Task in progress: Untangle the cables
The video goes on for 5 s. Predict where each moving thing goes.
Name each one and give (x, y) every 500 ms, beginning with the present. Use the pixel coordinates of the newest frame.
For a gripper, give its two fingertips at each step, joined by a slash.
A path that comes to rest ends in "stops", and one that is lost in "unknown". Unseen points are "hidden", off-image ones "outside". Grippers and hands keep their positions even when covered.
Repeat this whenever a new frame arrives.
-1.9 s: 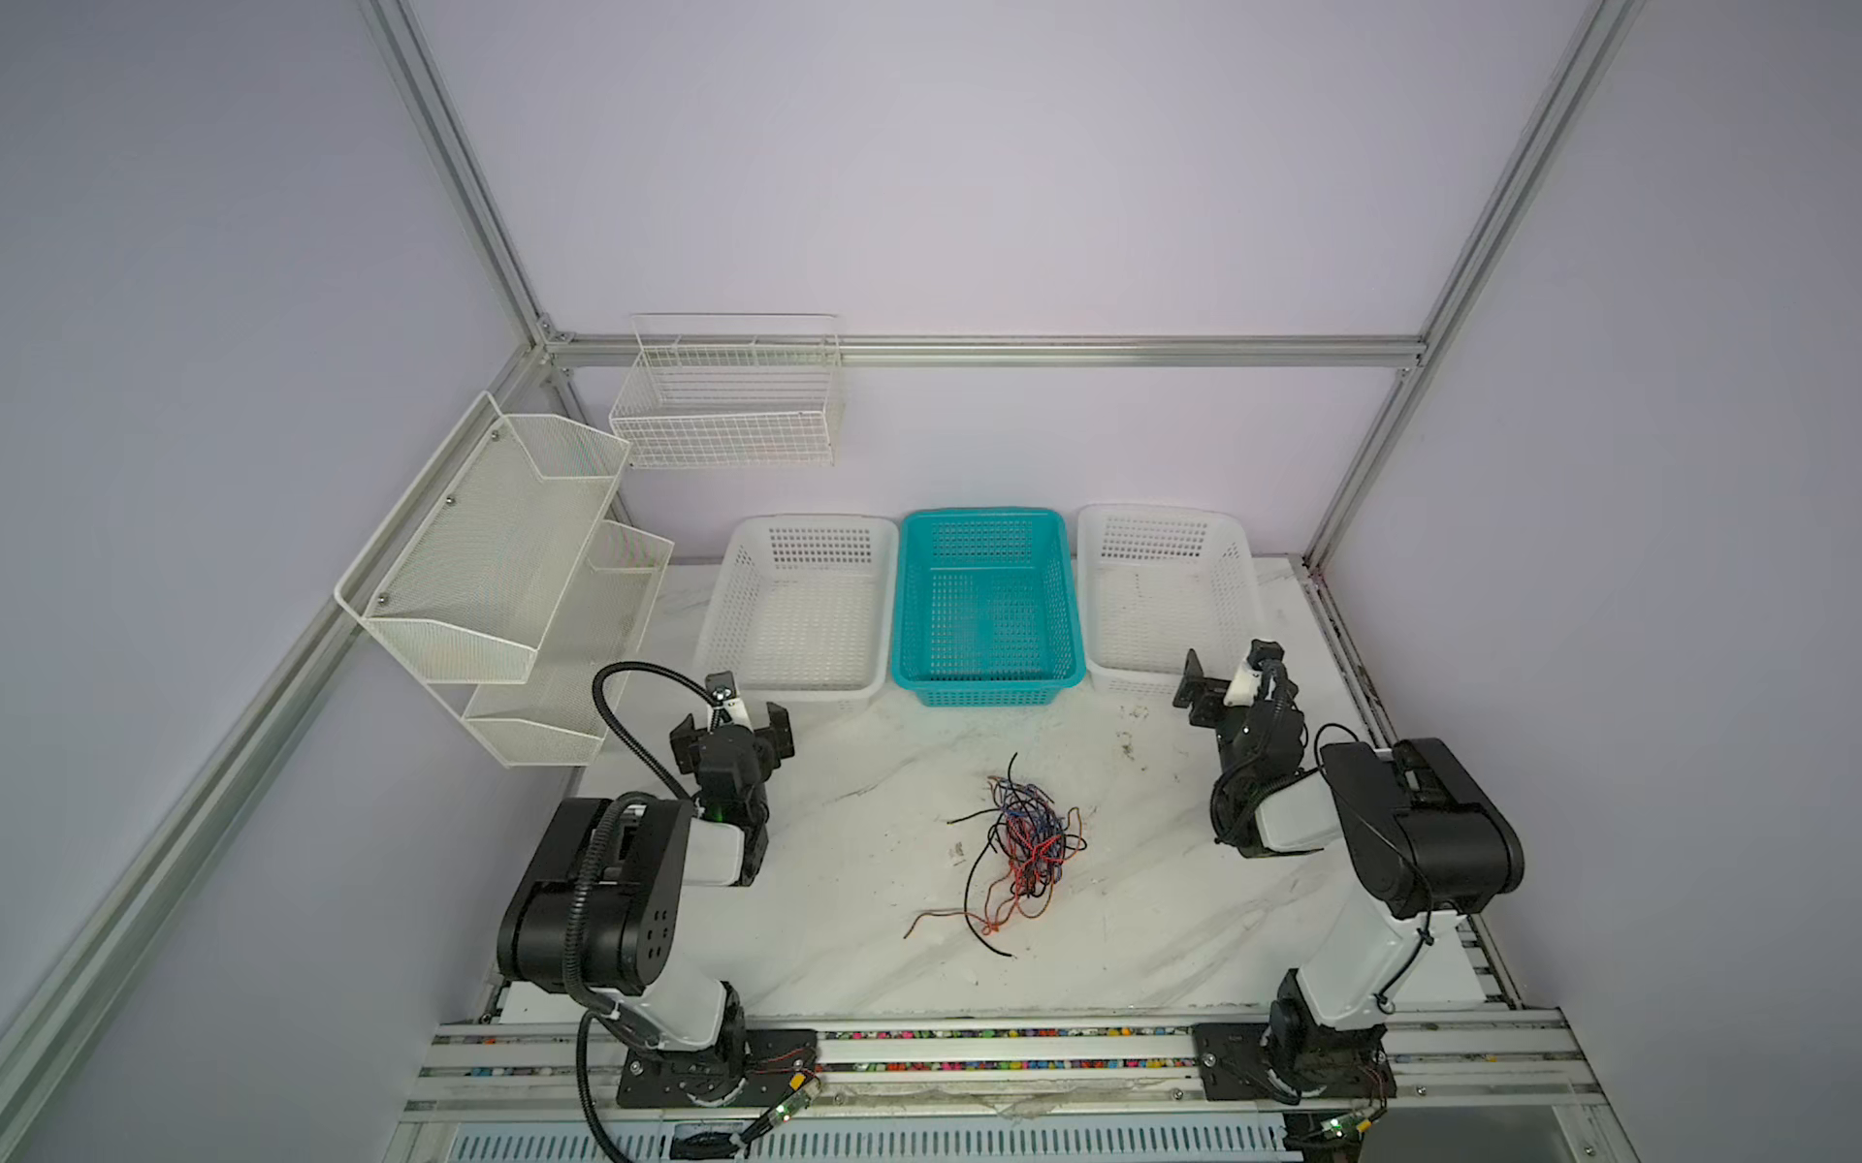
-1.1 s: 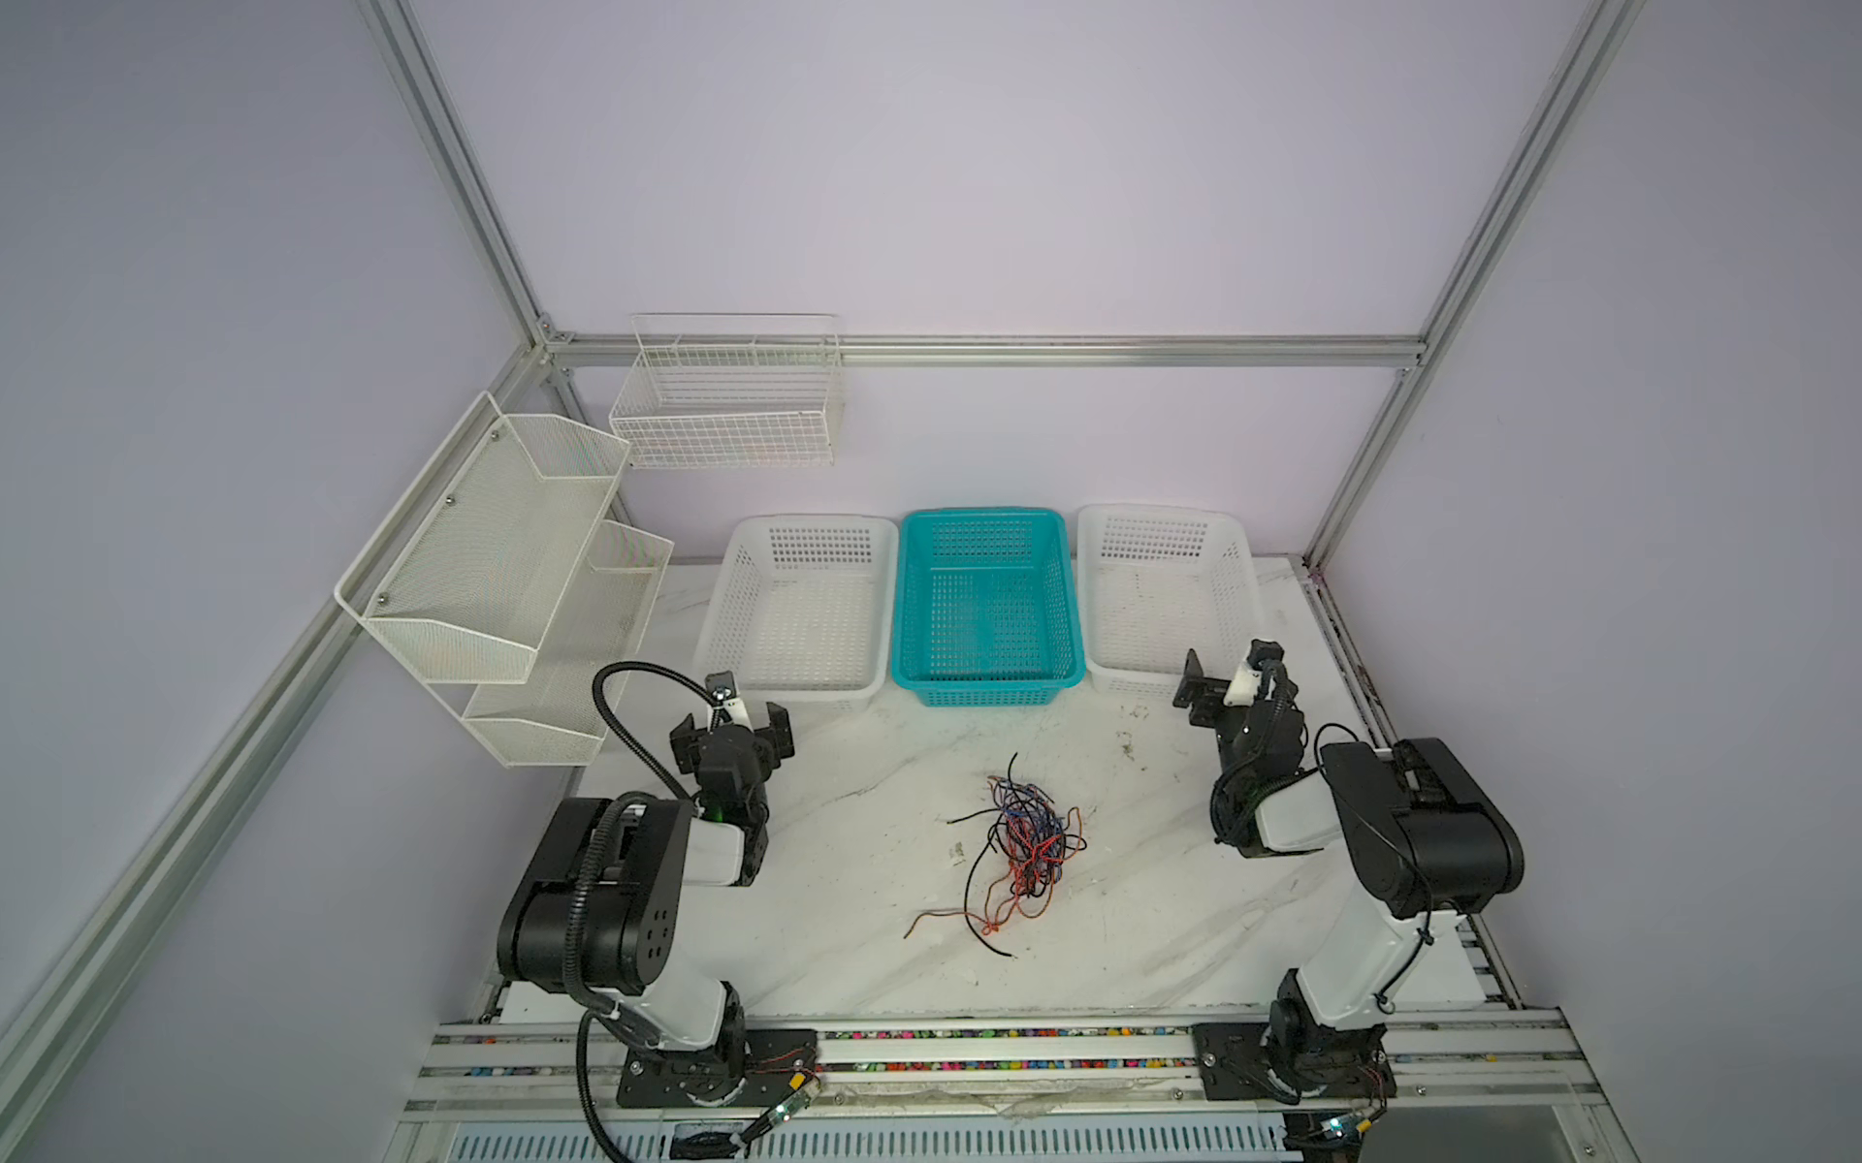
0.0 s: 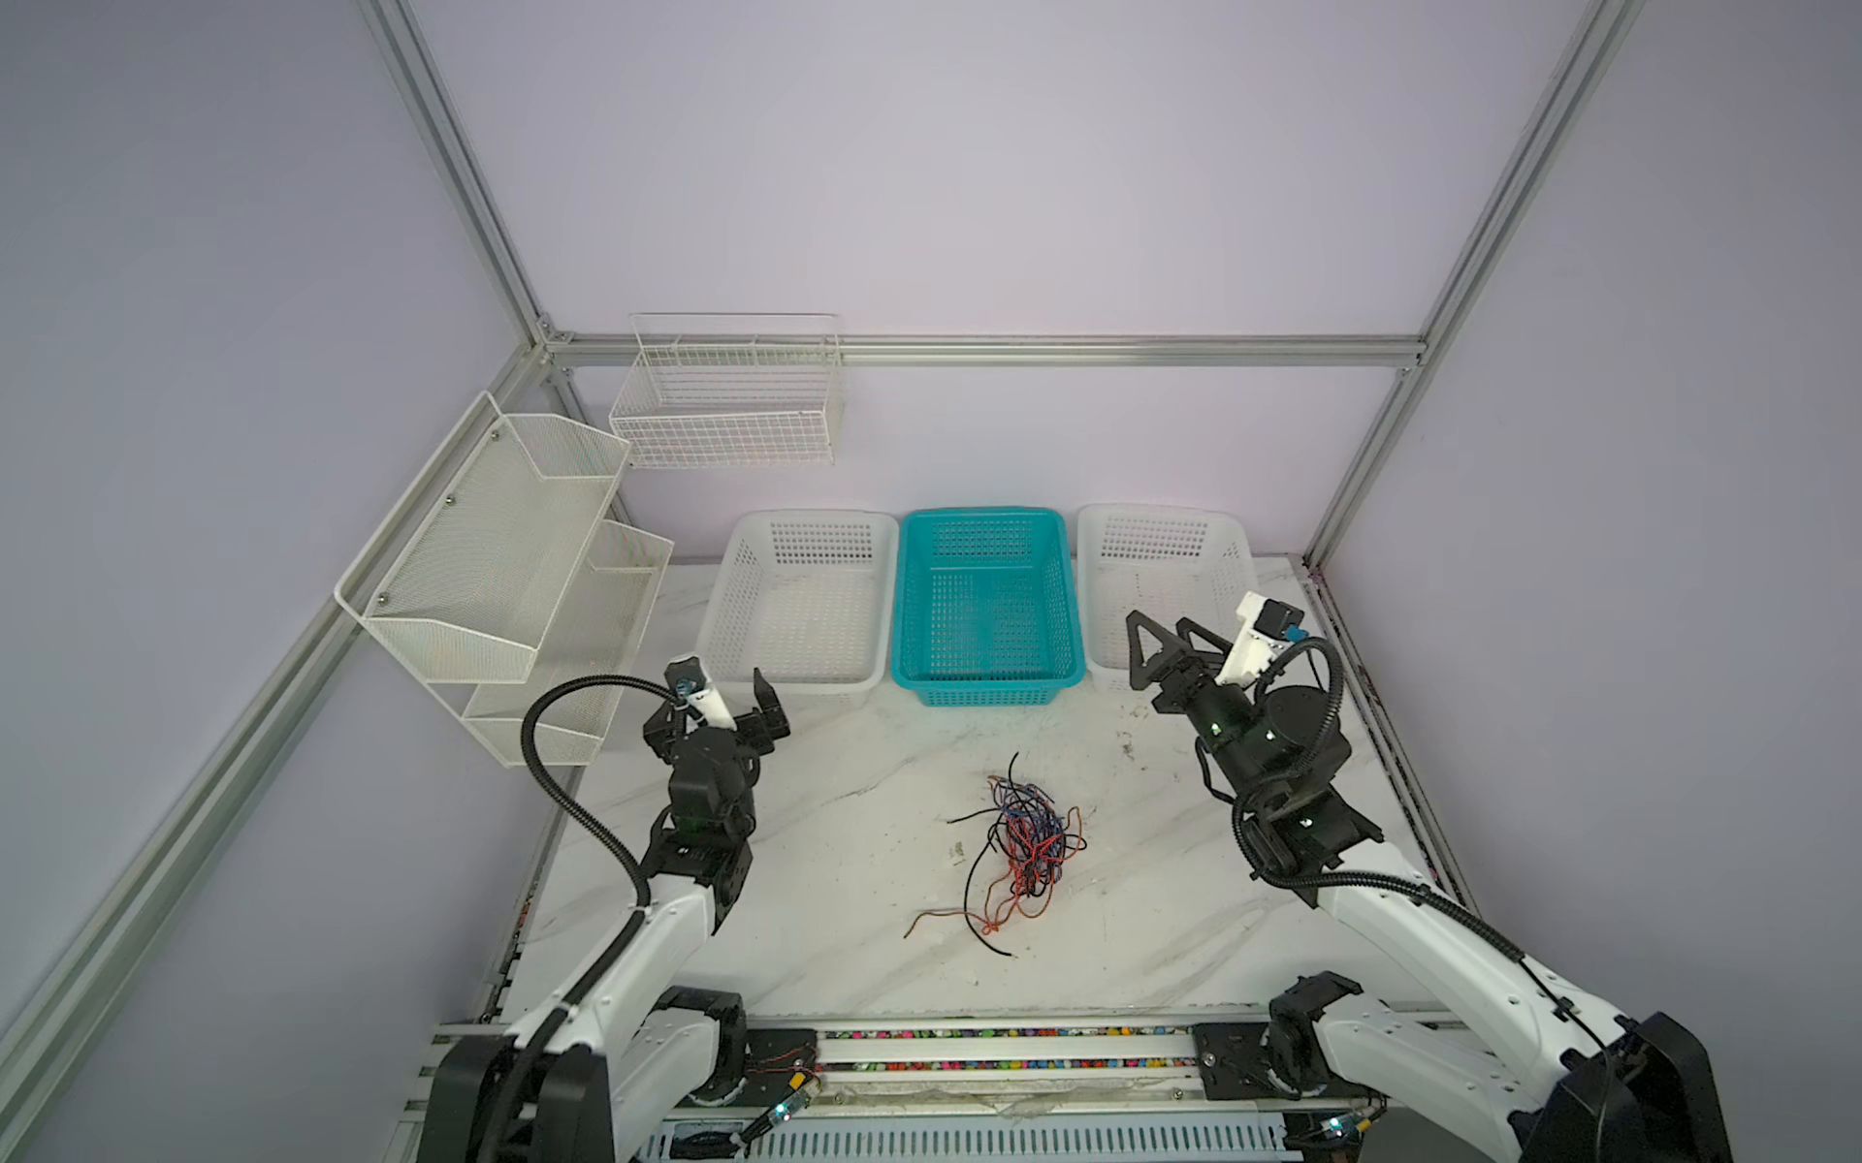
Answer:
tangled red and blue cables: (1027, 849) (1027, 849) (1017, 852) (995, 857) (989, 860) stops
short black cable: (1015, 829) (1015, 829) (1009, 830) (993, 832) (991, 832) (992, 832) (995, 826) (1013, 782) (1055, 707) (1090, 637) (1118, 575)
short red cable: (1036, 855) (1036, 855) (1025, 856) (1001, 860) stops
robot's left gripper: (678, 695)/(756, 673) (741, 742)/(789, 706) (838, 822)/(897, 795) (887, 850)/(953, 836) (925, 856)/(988, 843) (945, 855)/(997, 843) (958, 851)/(991, 843) (970, 848)/(984, 844) stops
robot's right gripper: (1133, 617)/(1181, 623) (1068, 740)/(1105, 735) (1039, 812)/(1066, 805) (1022, 826)/(1038, 820) (1011, 811)/(1032, 802) (1003, 833)/(1019, 825) (1011, 826)/(1013, 825) (1022, 736)/(1025, 735) (1094, 616)/(1097, 614) (1248, 491)/(1251, 490) (1289, 458)/(1294, 458)

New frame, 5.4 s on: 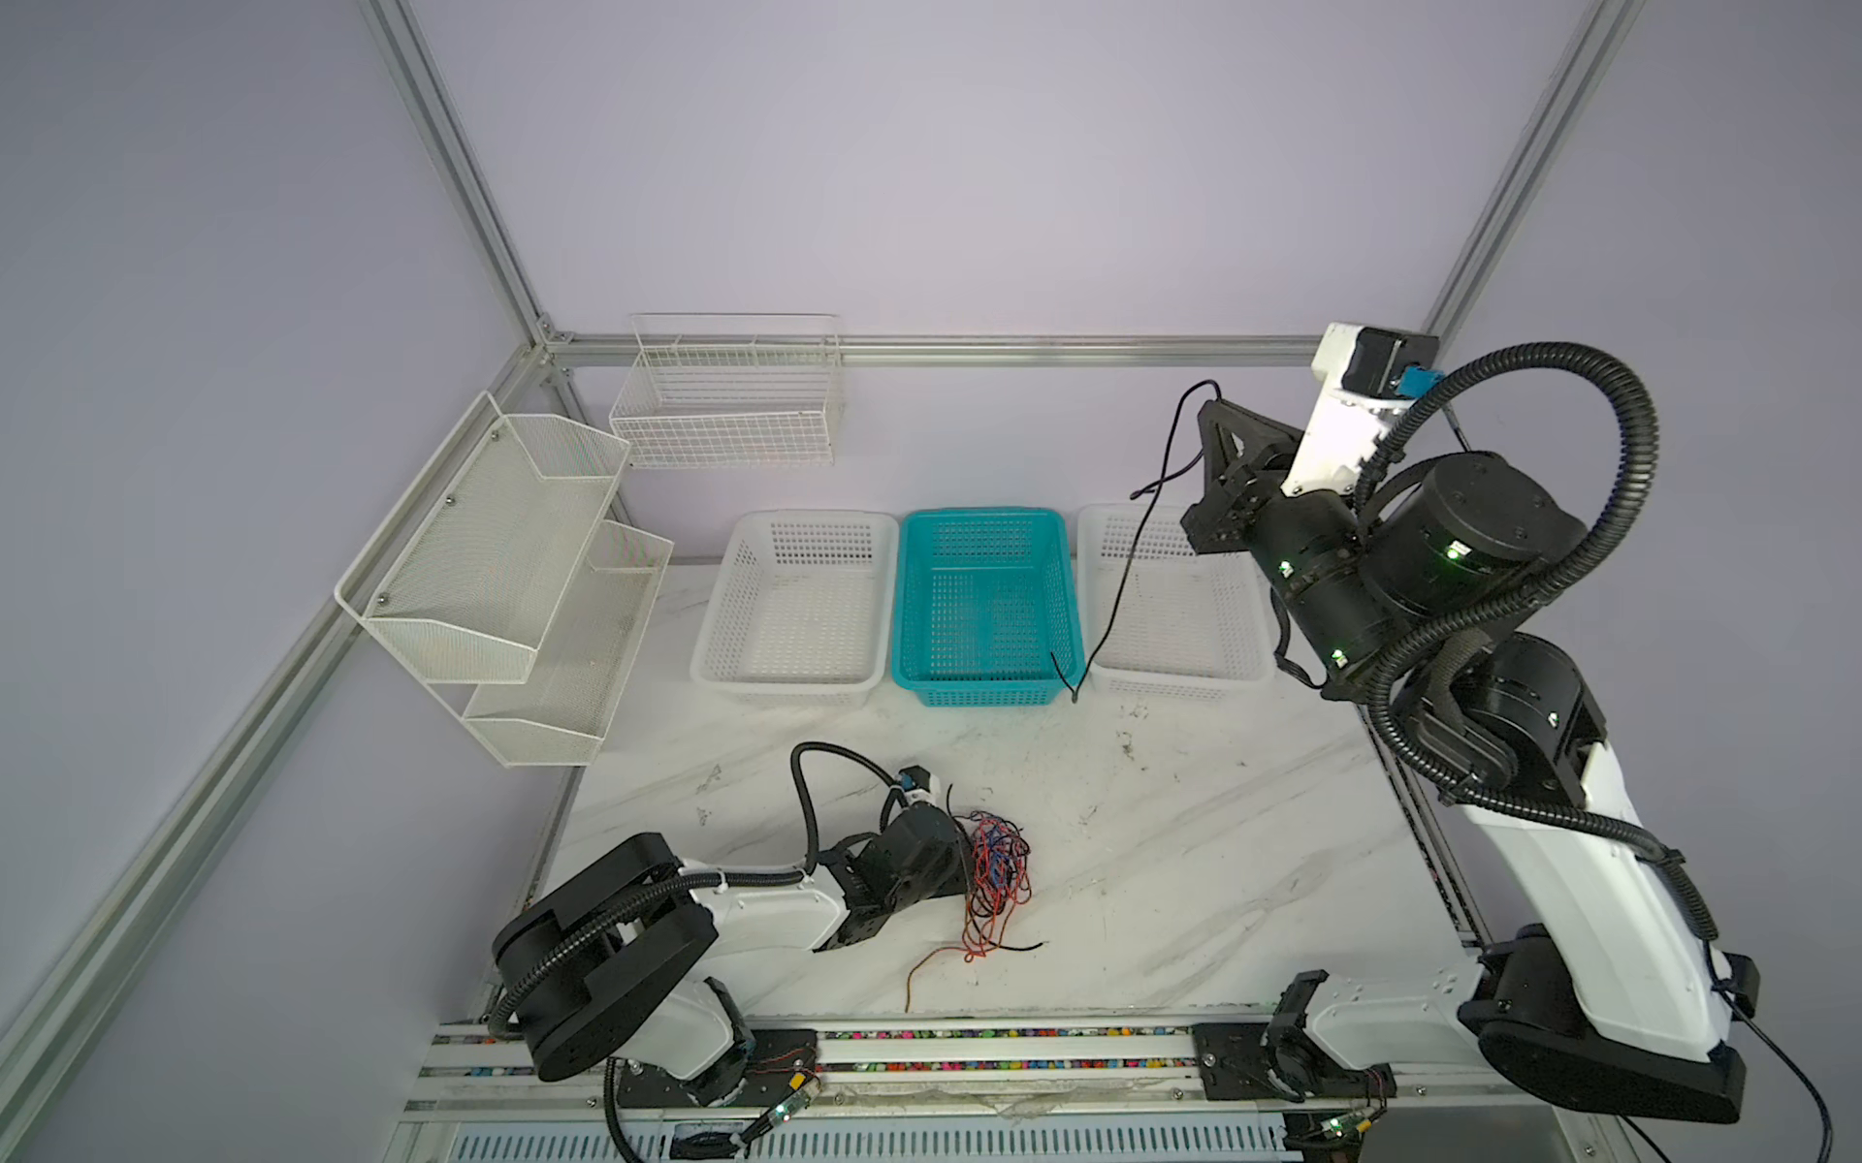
tangled red and blue cables: (992, 875) (994, 875) (997, 875) (999, 874) (1001, 872) (1003, 870) (1005, 869) (1006, 869) (1004, 862) (1005, 837) (1010, 837)
short black cable: (1140, 526) (1198, 504) (1198, 577) (1173, 617) (1163, 622) stops
long black cable: (986, 875) (986, 875) (988, 873) (989, 870) (989, 866) (989, 861) (991, 855) (993, 849) (993, 833) (987, 777) (1007, 706)
short red cable: (998, 869) (998, 869) (1000, 869) (1002, 869) (1004, 868) (1006, 867) (1007, 866) (1007, 864) (1006, 856) (1007, 830) (1010, 826)
robot's left gripper: (958, 854)/(974, 851) (954, 853)/(974, 851) (956, 850)/(977, 848) (958, 838)/(986, 837) (954, 818)/(993, 821) (936, 796)/(983, 801) (906, 821)/(954, 821) (924, 830)/(970, 829) (946, 839)/(990, 837) (962, 846)/(1004, 844) (967, 847)/(1006, 845)
robot's right gripper: (1206, 410)/(1211, 409) (1258, 343)/(1262, 344) (1212, 508)/(1215, 510) (1195, 567)/(1208, 578) (1175, 551)/(1202, 571) (1017, 747)/(1044, 741) (990, 823)/(1017, 811) (997, 828)/(999, 827) (991, 786)/(993, 784) (1000, 733)/(1002, 732) (1031, 678)/(1033, 677)

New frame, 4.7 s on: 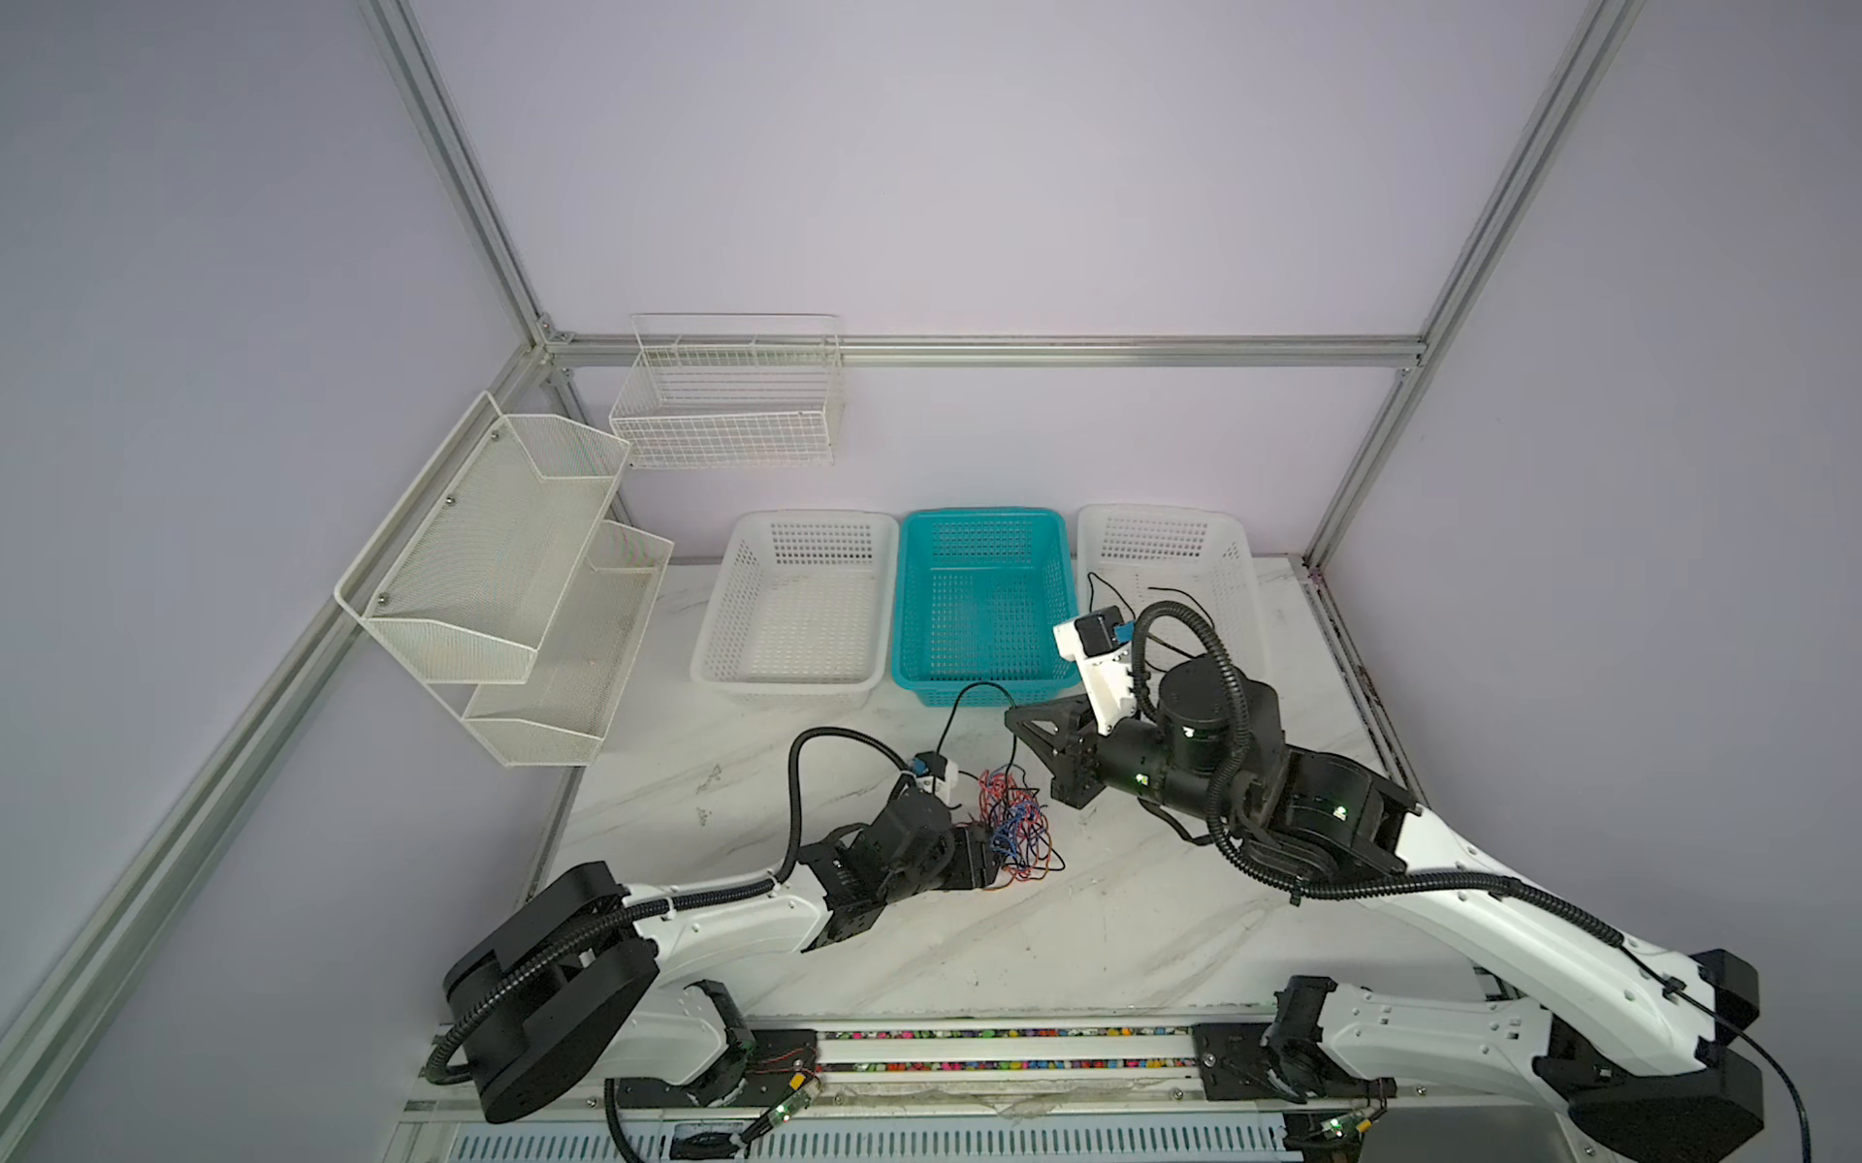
long black cable: (986, 753) (1021, 675) (1119, 601) (1169, 479) (1202, 500) (1177, 570) (1158, 616) stops
robot's right gripper: (1007, 718)/(1009, 717) (1057, 636)/(1059, 634) (1165, 500)/(1169, 500) (1216, 365)/(1221, 366) (1250, 361)/(1253, 363) (1210, 476)/(1213, 478) (1173, 575)/(1176, 576) (1162, 571)/(1185, 584) (1124, 589)/(1156, 603) (1034, 774)/(1062, 772) (1012, 838)/(1038, 835)

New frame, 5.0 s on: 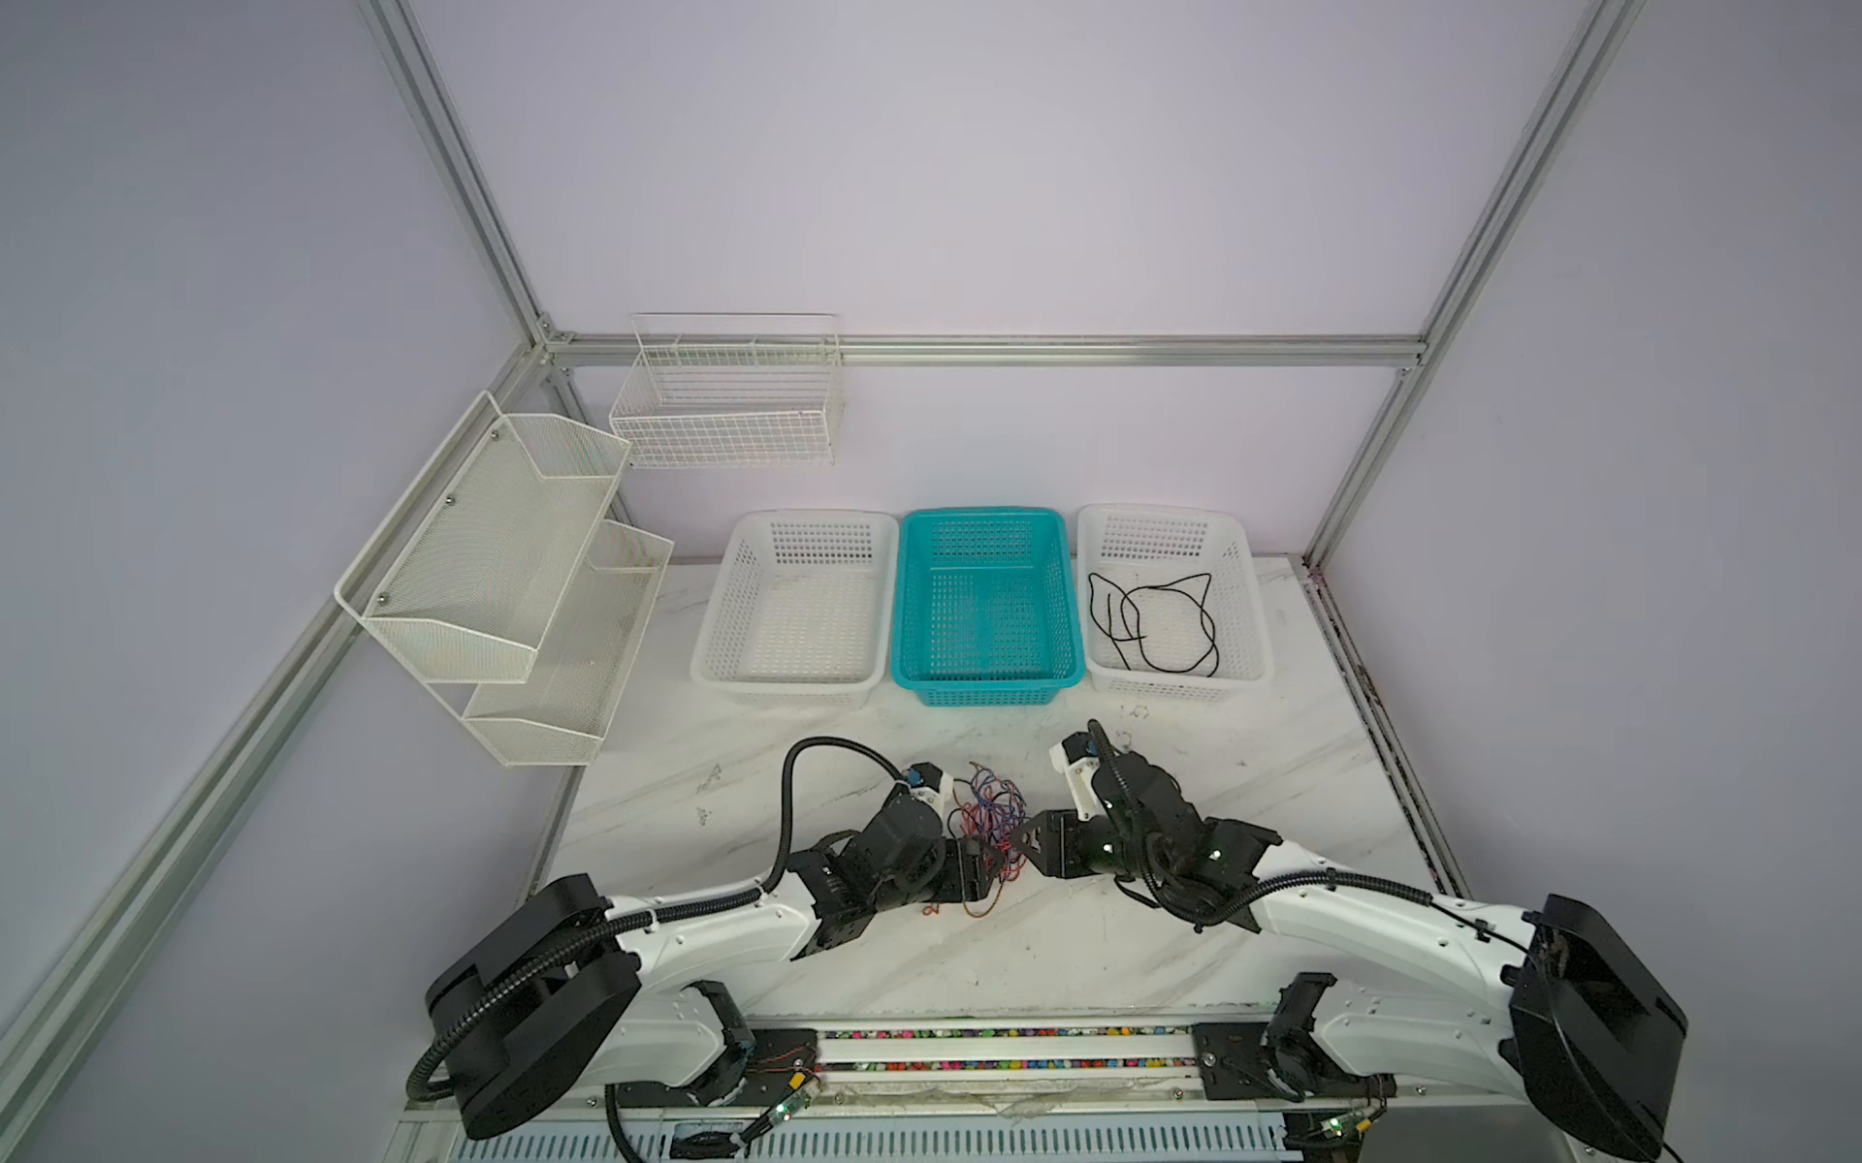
tangled red and blue cables: (989, 832) (990, 835) (1006, 837) (1023, 857) (1025, 873) (983, 866) stops
short red cable: (995, 832) (999, 834) (1015, 820) (1029, 764) (1039, 705) (1039, 666) (1015, 622) (993, 642) (978, 654) stops
long black cable: (989, 829) (990, 828) (1006, 826) (1022, 842) (1022, 855) (983, 846) stops
robot's left gripper: (958, 860)/(1001, 859) (971, 858)/(1013, 857) (985, 847)/(1011, 846) (984, 853)/(1011, 852) (969, 855)/(993, 853) (939, 825)/(957, 822) (937, 827)/(953, 824) stops
robot's right gripper: (1012, 838)/(1038, 835) (1024, 835)/(1026, 835) (1030, 805)/(1032, 804) (1054, 745)/(1057, 744) (1084, 697)/(1087, 696) (1062, 654)/(1065, 653) (1020, 602)/(1022, 602) (1003, 616)/(1006, 616) (1005, 601)/(1033, 605) (1037, 647)/(1069, 647) (1011, 811)/(1037, 797)

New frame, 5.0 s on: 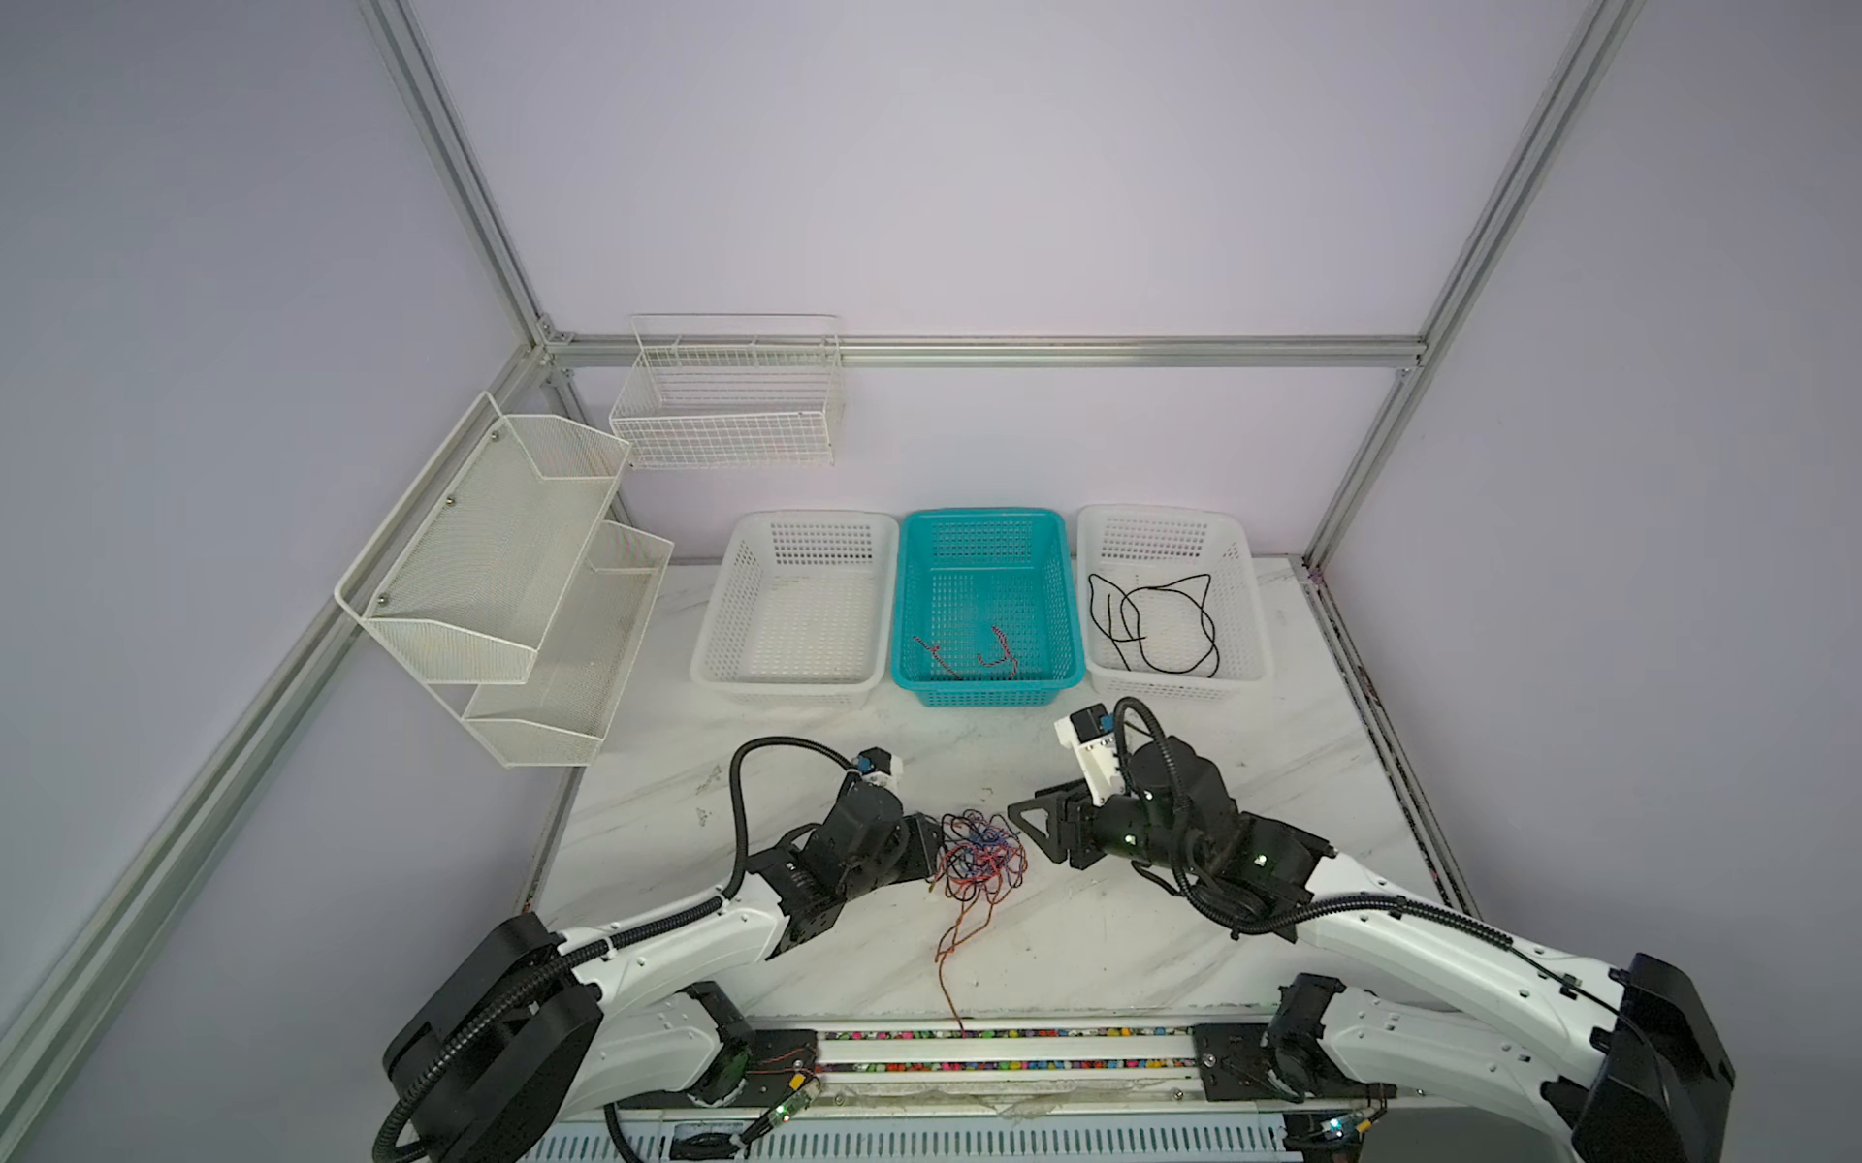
tangled red and blue cables: (978, 866) (973, 868) (973, 870) (976, 871) (983, 863) (989, 855) (997, 847) (1006, 838) (1015, 829) (1036, 800) (1068, 814)
long black cable: (978, 846) (973, 846) (972, 844) (974, 834) (983, 805) (991, 776) (1012, 736) (1040, 688) (1068, 640) (1088, 611) (1050, 648)
robot's left gripper: (932, 835)/(941, 833) (932, 838)/(942, 836) (932, 839)/(942, 837) (930, 839)/(946, 836) (934, 841)/(952, 837) (939, 836)/(957, 832) (941, 838)/(955, 835) (944, 838)/(957, 835) (947, 835)/(959, 833) (941, 839)/(960, 836) (943, 811)/(984, 799)
robot's right gripper: (1011, 811)/(1037, 797) (972, 825)/(997, 810) (955, 829)/(974, 817) (969, 816)/(971, 814) (986, 767)/(988, 766) (1010, 735)/(1013, 734) (1039, 688)/(1042, 687) (1072, 640)/(1074, 639) (1122, 563)/(1125, 561) (1133, 535)/(1135, 534) (1060, 582)/(1063, 580)

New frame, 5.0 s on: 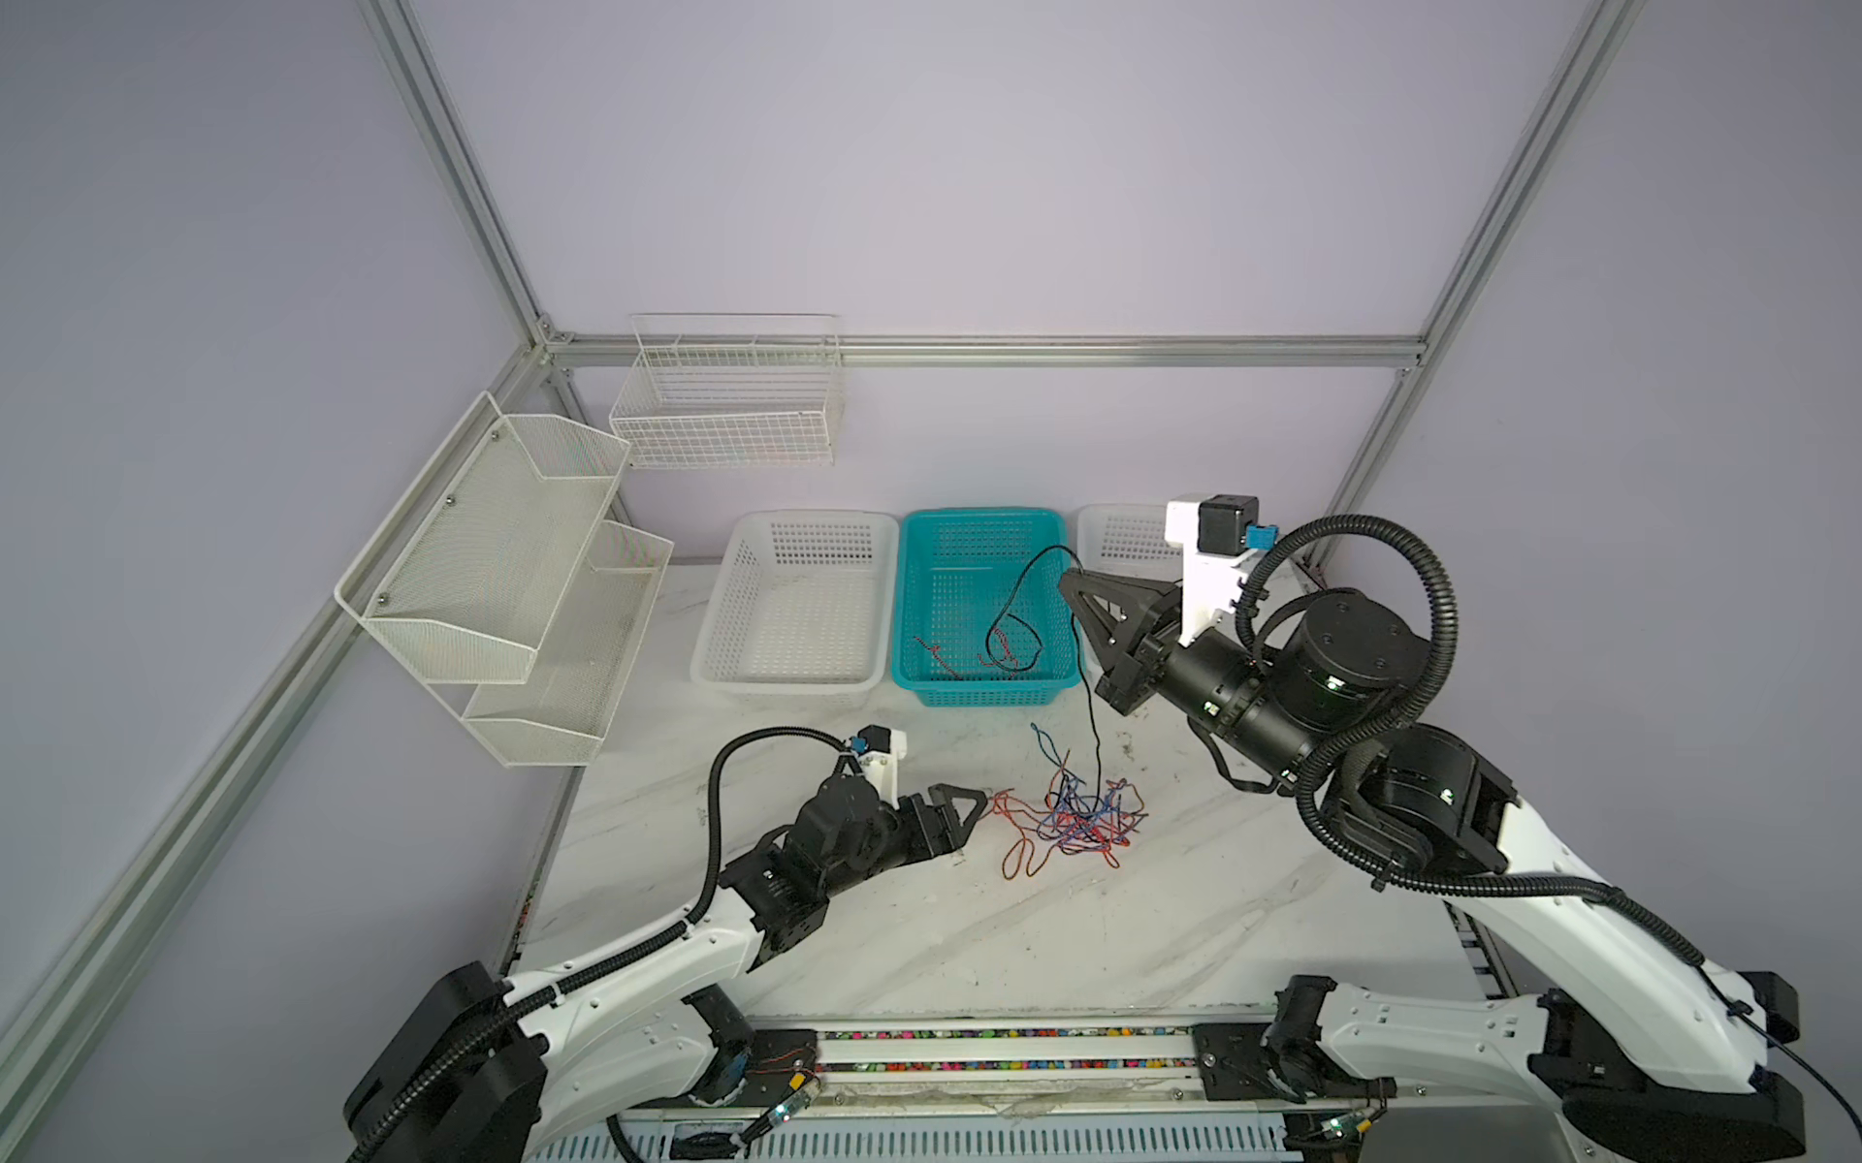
tangled red and blue cables: (1068, 814) (1041, 806) (1025, 810) (1022, 807) (1017, 802) (1011, 797) (1005, 786) (1064, 815) (1213, 913) (1024, 840) (1018, 832)
long black cable: (1050, 648) (1032, 648) (1016, 651) (1005, 659) (999, 663) (997, 663) (1022, 645) (1088, 632) (1132, 657) (1018, 675) (983, 695)
robot's left gripper: (943, 811)/(984, 799) (982, 830)/(1017, 818) (991, 833)/(1019, 822) (997, 831)/(1015, 824) (1002, 828)/(1010, 825) (1005, 820)/(1006, 820) (987, 818)/(988, 818) (945, 849)/(946, 848) (942, 856)/(957, 849) (971, 869)/(1008, 861) (954, 876)/(993, 869)
robot's right gripper: (1060, 582)/(1063, 580) (1046, 583)/(1049, 582) (1032, 593)/(1034, 591) (1019, 603)/(1021, 601) (1004, 613)/(1006, 611) (1000, 617)/(1002, 616) (1042, 591)/(1044, 590) (1184, 512)/(1187, 511) (1137, 574)/(1140, 572) (1039, 620)/(1041, 618) (996, 642)/(999, 640)

